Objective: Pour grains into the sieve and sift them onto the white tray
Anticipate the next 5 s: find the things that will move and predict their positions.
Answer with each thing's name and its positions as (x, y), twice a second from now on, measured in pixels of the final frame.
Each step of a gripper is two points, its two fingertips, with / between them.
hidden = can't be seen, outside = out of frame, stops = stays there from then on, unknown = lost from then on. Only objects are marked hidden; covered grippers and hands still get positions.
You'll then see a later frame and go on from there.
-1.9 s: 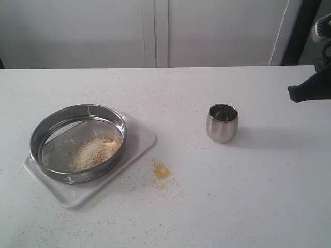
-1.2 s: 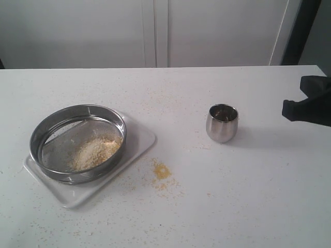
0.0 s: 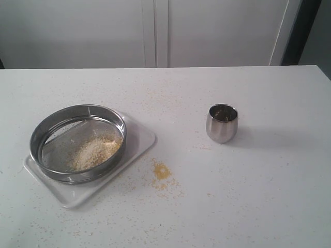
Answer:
robot's left gripper: outside outside outside outside outside outside outside (6, 113)/(8, 113) (17, 125)/(36, 124) (20, 130)/(43, 129) (22, 133)/(44, 132)
robot's right gripper: outside (330, 171)/outside (330, 161)/(330, 161) stops

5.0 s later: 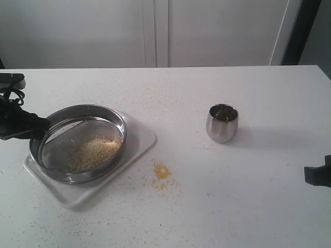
round metal sieve: (78, 144) (77, 144) (73, 145) (70, 150) (51, 129) (54, 133) (52, 131) (55, 128) (60, 138) (65, 147) (65, 127)
robot's left gripper: (22, 133)/(44, 132) (24, 140)/(46, 138) (30, 139)/(41, 138) (34, 139)/(39, 139) (11, 124)/(16, 123) (19, 126)/(23, 125) (16, 124)/(21, 123) (19, 124)/(24, 123) (24, 123)/(29, 122) (31, 125)/(35, 126) (32, 127)/(37, 127)

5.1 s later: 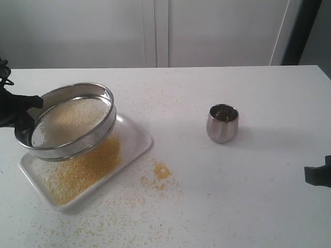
round metal sieve: (65, 122) (68, 117) (68, 131) (73, 121) (65, 131) (65, 139) (72, 144) (78, 149) (77, 148) (74, 122) (70, 124)
robot's left gripper: (29, 123)/(34, 121) (34, 114)/(39, 113) (36, 114)/(41, 114) (44, 107)/(48, 107) (40, 119)/(44, 119) (43, 118)/(47, 119) (47, 121)/(51, 121) (56, 120)/(59, 122) (49, 126)/(53, 126) (41, 112)/(45, 112) (38, 113)/(43, 113)

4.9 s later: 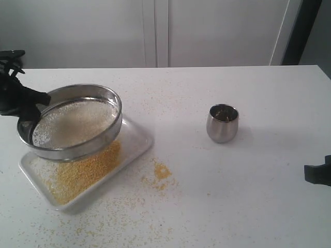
round metal sieve: (69, 123) (71, 126) (73, 130) (75, 134) (77, 138) (74, 130) (72, 122) (81, 143) (84, 120) (88, 122) (85, 122)
robot's left gripper: (35, 114)/(40, 114) (42, 110)/(46, 111) (47, 120)/(51, 121) (43, 114)/(48, 115) (49, 112)/(53, 113) (50, 116)/(55, 117) (40, 113)/(45, 113) (50, 118)/(54, 119) (49, 118)/(54, 117) (55, 117)/(59, 118) (51, 115)/(56, 116)

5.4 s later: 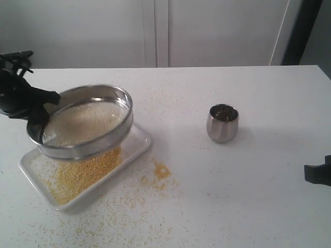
round metal sieve: (80, 122) (82, 130) (96, 123) (114, 104) (137, 87) (155, 92) (157, 99) (154, 101) (147, 101) (140, 101) (154, 124)
robot's left gripper: (43, 118)/(48, 117) (50, 127)/(54, 128) (50, 110)/(55, 110) (81, 83)/(86, 83) (110, 75)/(114, 75) (127, 78)/(131, 78) (128, 83)/(132, 83) (138, 83)/(141, 84) (138, 84)/(141, 85) (122, 81)/(125, 82) (119, 88)/(123, 88)

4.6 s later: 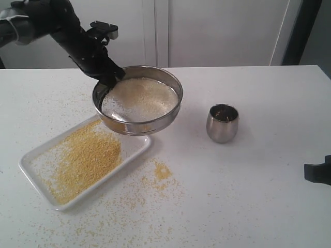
round metal sieve: (138, 100) (160, 132) (179, 159) (194, 180) (201, 187) stops
robot's left gripper: (114, 80)/(117, 81) (123, 98)/(127, 99) (160, 133)/(164, 135) (172, 149)/(176, 151) (164, 147)/(181, 155) (163, 140)/(183, 147) (145, 134)/(147, 135) (110, 164)/(112, 165) (94, 162)/(96, 163) (55, 95)/(57, 96) outside

